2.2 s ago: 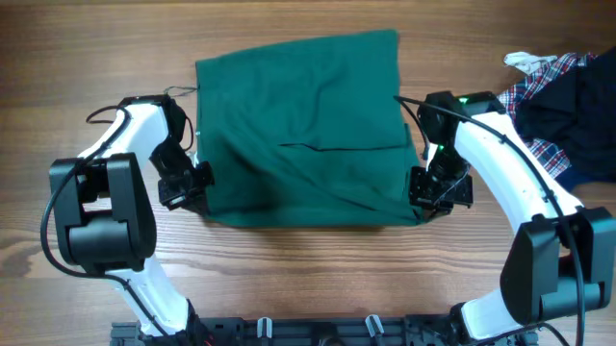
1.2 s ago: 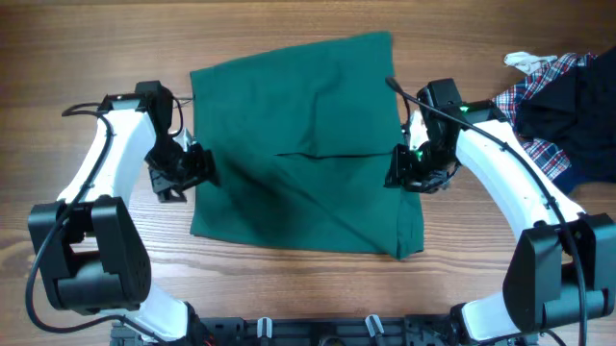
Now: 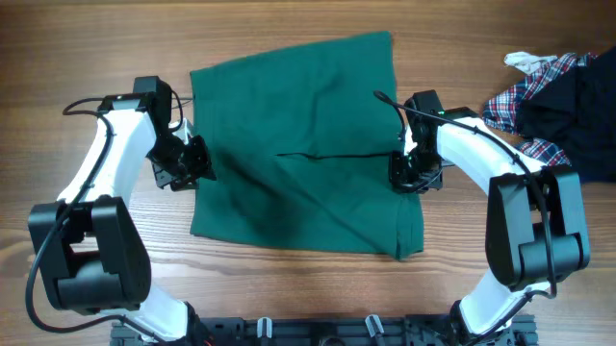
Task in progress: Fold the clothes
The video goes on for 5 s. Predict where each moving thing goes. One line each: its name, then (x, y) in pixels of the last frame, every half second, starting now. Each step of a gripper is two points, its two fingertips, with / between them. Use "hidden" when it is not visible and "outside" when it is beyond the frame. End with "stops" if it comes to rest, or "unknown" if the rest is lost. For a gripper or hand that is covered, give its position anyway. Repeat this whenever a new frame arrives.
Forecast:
robot's left gripper: (200, 186)/(215, 179) (200, 187)/(215, 180) (200, 188)/(215, 180) (200, 189)/(215, 182) (200, 189)/(215, 182) (200, 189)/(215, 182) (200, 189)/(215, 182) (199, 184)/(217, 176) (191, 92)/(225, 81) (182, 56)/(217, 45) (196, 79)/(227, 67)
robot's right gripper: (396, 189)/(402, 190) (404, 188)/(407, 189) (398, 203)/(403, 204) (398, 204)/(405, 205) (398, 201)/(400, 202) (395, 186)/(396, 186) (411, 160)/(412, 160) (403, 133)/(442, 143) (372, 56)/(412, 64) (368, 7)/(409, 15) (359, 26)/(396, 33)

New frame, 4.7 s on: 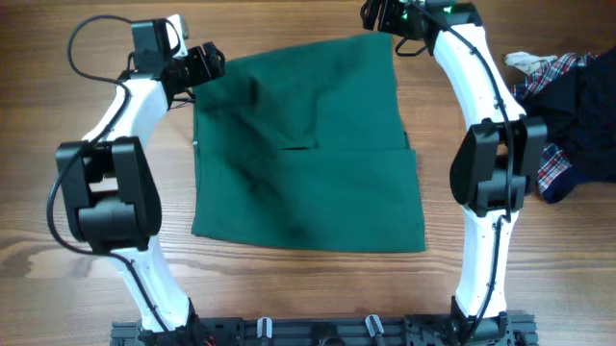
green shorts: (305, 151) (305, 151) (305, 151) (305, 151) (306, 148) (308, 159) (311, 173) (314, 181) (316, 188) stops
robot's left gripper: (191, 69)/(224, 58) (194, 80)/(226, 68) (194, 77)/(225, 66) (211, 75)/(212, 75) (211, 72)/(211, 71) (213, 94)/(213, 94) (218, 142)/(218, 142) (229, 170)/(230, 170) (222, 197)/(222, 197) (204, 212)/(219, 208) (216, 188)/(231, 182)
robot's right gripper: (363, 12)/(402, 20) (357, 34)/(393, 41) (357, 37)/(392, 44) (377, 42)/(379, 43) (387, 34)/(387, 34) (395, 64)/(395, 64) (409, 104)/(409, 104) (411, 136)/(411, 136) (410, 193)/(411, 193) (411, 207)/(421, 209) (398, 189)/(425, 194)

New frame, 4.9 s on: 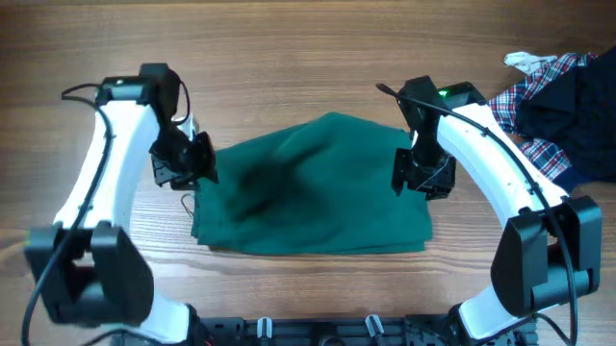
green shorts: (316, 191) (316, 191) (316, 191) (316, 191) (298, 191) (287, 190) stops
robot's left gripper: (202, 189)/(216, 183) (247, 238)/(260, 233) (215, 231)/(226, 225) (240, 179)/(253, 173) (199, 166)/(213, 157) (164, 179)/(195, 162) (165, 214)/(198, 192) (177, 219)/(208, 198) (179, 211)/(211, 191) (176, 197)/(213, 173) (176, 197)/(213, 173)
robot's right gripper: (400, 194)/(426, 198) (363, 140)/(392, 140) (360, 140)/(389, 140) (336, 149)/(357, 148) (365, 152)/(393, 152) (350, 152)/(389, 146) (374, 160)/(418, 159) (372, 174)/(416, 173) (366, 185)/(408, 183) (355, 201)/(393, 201) (371, 202)/(371, 202)

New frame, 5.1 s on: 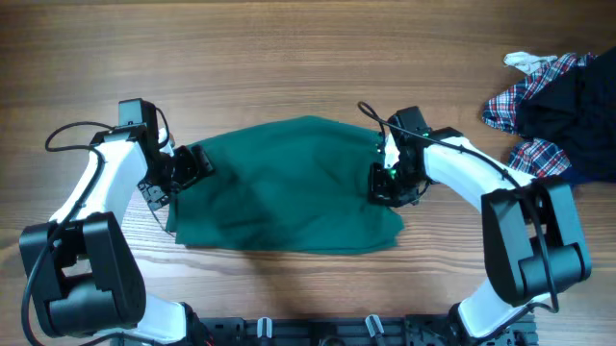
green shorts: (287, 188) (362, 185) (357, 182) (339, 184) (340, 185) (339, 185) stops
robot's right gripper: (372, 202)/(373, 202) (451, 195)/(452, 195) (406, 179)/(406, 179) (349, 207)/(355, 207) (349, 153)/(398, 155) (381, 176)/(421, 193) (390, 169)/(429, 178) (374, 179)/(402, 185) (383, 173)/(394, 177) (332, 164)/(332, 164) (338, 149)/(373, 156)

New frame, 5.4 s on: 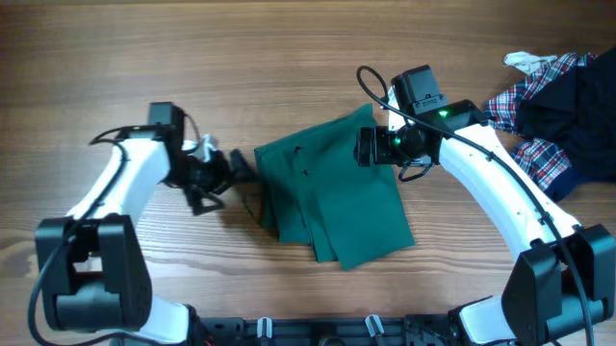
green shorts: (336, 187) (336, 187) (336, 187) (328, 187) (331, 187) (332, 187) (332, 187) (333, 187) (328, 187) (317, 183) (313, 182)
robot's left gripper: (225, 204)/(258, 179) (257, 199)/(285, 175) (281, 191)/(281, 191) (266, 191)/(277, 184) (259, 175)/(285, 163) (286, 195)/(311, 183) (302, 194)/(325, 181) (321, 192)/(321, 192) (318, 188)/(318, 188) (270, 170)/(279, 166) (254, 159)/(289, 149)
robot's right gripper: (357, 155)/(401, 155) (358, 157)/(402, 157) (358, 156)/(401, 157) (332, 169)/(373, 167) (359, 149)/(402, 151) (363, 151)/(406, 152) (364, 156)/(407, 156) (364, 157)/(407, 157) (364, 157)/(407, 157) (365, 159)/(408, 159) (366, 163)/(409, 163)

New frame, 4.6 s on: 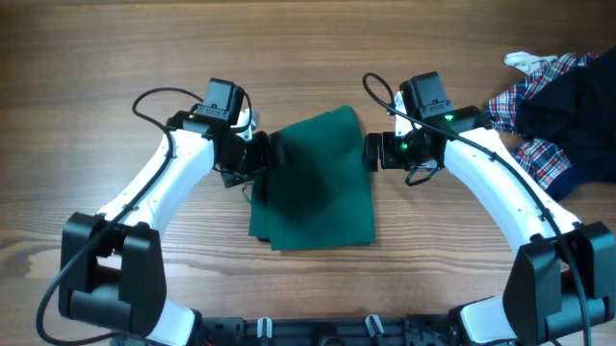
green shorts: (315, 183) (312, 182) (310, 181) (308, 180) (308, 180) (308, 180) (307, 177) (300, 163) (294, 149) (198, 91) (126, 83)
robot's left gripper: (255, 176)/(290, 162) (254, 157)/(291, 147) (276, 156)/(278, 156) (255, 155)/(269, 153) (216, 148)/(237, 145) (239, 189)/(279, 178) (254, 192)/(284, 178) (279, 203)/(296, 192) (258, 167)/(259, 166) (179, 118)/(179, 118) (123, 107)/(123, 106)

